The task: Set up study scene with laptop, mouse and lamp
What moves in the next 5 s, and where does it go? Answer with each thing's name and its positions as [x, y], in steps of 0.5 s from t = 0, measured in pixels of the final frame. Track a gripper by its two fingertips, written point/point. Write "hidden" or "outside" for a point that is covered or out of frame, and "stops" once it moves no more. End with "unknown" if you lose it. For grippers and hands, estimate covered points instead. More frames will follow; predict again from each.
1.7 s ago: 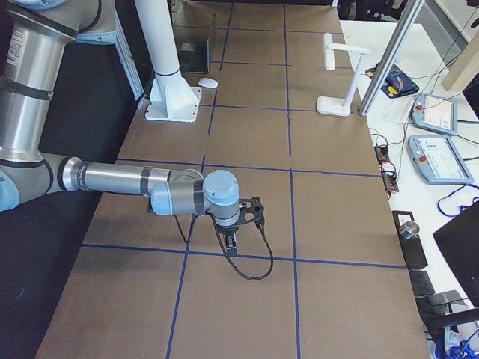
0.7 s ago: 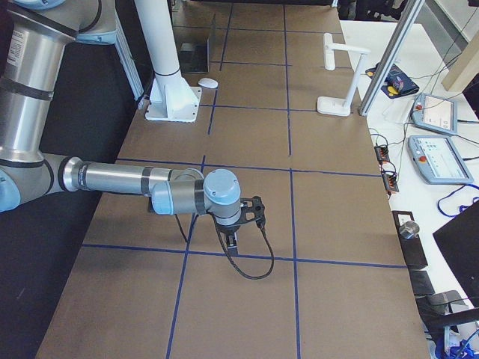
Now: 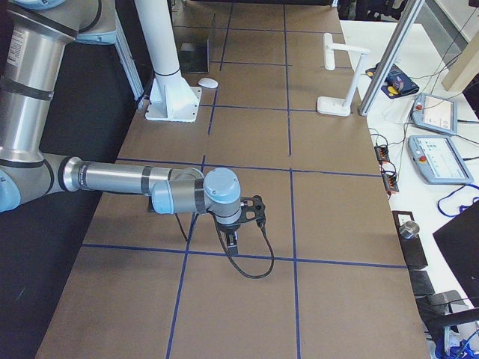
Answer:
grey laptop: [198, 51] [198, 51] [198, 51] [198, 51] [198, 51] [198, 51] [198, 51] [198, 51] [198, 51] [203, 52] [208, 54]
robot's left gripper: outside [274, 4]/[266, 9] [268, 10]/[256, 13] [249, 20]/[235, 21] [235, 31]/[220, 29] [226, 29]/[211, 26] [221, 31]/[206, 27] [220, 34]/[206, 31] [216, 36]/[209, 34] [214, 35]/[213, 34] [223, 31]/[222, 31]

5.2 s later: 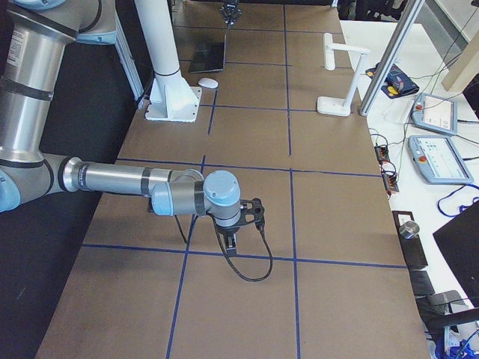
grey laptop: [210, 55] [225, 60] [240, 68] [257, 76] [273, 85] [282, 88] [286, 89] stops
robot's left gripper: [229, 31]/[228, 31] [246, 35]/[245, 35] [265, 45]/[264, 45] [283, 54]/[282, 54] [297, 63]/[296, 63] [305, 63]/[304, 63] [309, 62]/[302, 63] [307, 53]/[291, 56] [291, 40]/[275, 42] [278, 21]/[268, 26] [270, 9]/[263, 15]
robot's right gripper: [229, 226]/[232, 251] [229, 226]/[232, 251] [229, 225]/[232, 251] [229, 225]/[232, 251] [229, 225]/[232, 251] [229, 225]/[232, 251] [229, 225]/[232, 251] [229, 225]/[232, 251] [232, 223]/[236, 249] [234, 218]/[237, 243] [231, 199]/[231, 223]

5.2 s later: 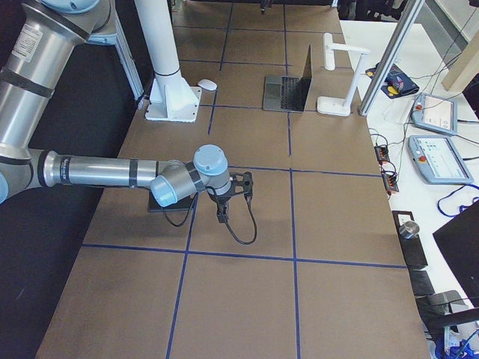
black mouse pad: [170, 200] [170, 200] [170, 200] [170, 200] [170, 200] [171, 199] [172, 198] [183, 185] [195, 172] [217, 154] [241, 141]
robot's right gripper: [224, 194]/[224, 217] [205, 191]/[204, 213] [200, 190]/[199, 211] [190, 193]/[189, 212] [183, 197]/[182, 213] [180, 199]/[180, 212] [181, 203]/[181, 210] [184, 200]/[184, 200] [204, 183]/[204, 183] [231, 162]/[231, 162] [259, 140]/[259, 140]

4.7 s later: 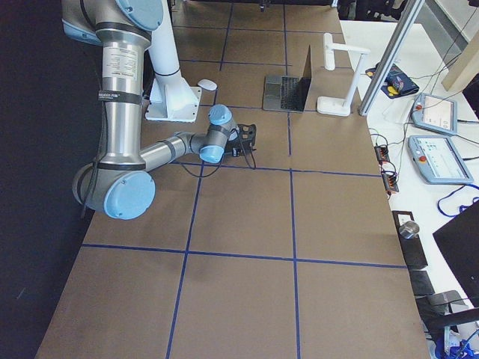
black mouse pad: [228, 146] [250, 137] [272, 129] [280, 126] stops
robot's left gripper: [266, 9]/[262, 14] [267, 9]/[262, 13] [267, 9]/[262, 13] [267, 9]/[262, 13] [269, 8]/[264, 12] [272, 6]/[266, 10] [264, 18]/[258, 22] [252, 39]/[244, 45] [232, 60]/[224, 66] [221, 75]/[212, 81] [216, 78]/[207, 85]
robot's right gripper: [241, 153]/[241, 153] [271, 136]/[271, 137] [285, 133]/[285, 134] [288, 130]/[288, 131] [289, 128]/[287, 135] [284, 133]/[285, 147] [267, 160]/[274, 176] [244, 196]/[254, 216] [221, 231]/[227, 257] [218, 236]/[223, 263] [219, 236]/[224, 262]

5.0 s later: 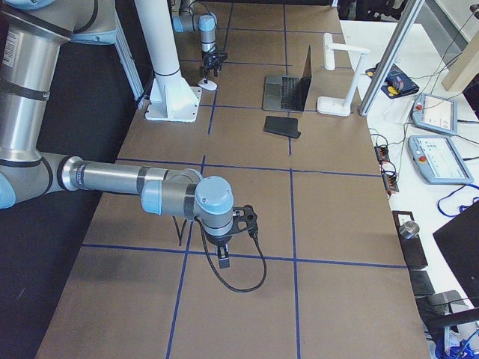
white computer mouse: [207, 85] [207, 85] [209, 84] [210, 83] [215, 82] [225, 80] [242, 89] [261, 104] [280, 120] [289, 125] [292, 123]
robot's left gripper: [216, 78]/[207, 85] [213, 80]/[204, 86] [212, 82]/[204, 87] [213, 84]/[208, 87] [215, 82]/[212, 84] [222, 79]/[220, 81] [243, 81]/[241, 83] [266, 98]/[265, 100] [284, 121]/[284, 124] [290, 122]/[290, 125] [295, 112]/[295, 121]

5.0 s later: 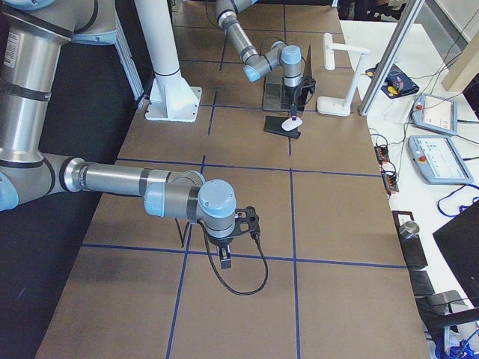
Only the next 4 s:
robot's left gripper: [295, 111]/[295, 121] [289, 96]/[288, 104] [274, 76]/[271, 82] [265, 48]/[258, 55] [269, 18]/[261, 25] outside/[266, 4] outside outside/[254, 1] outside/[253, 1]

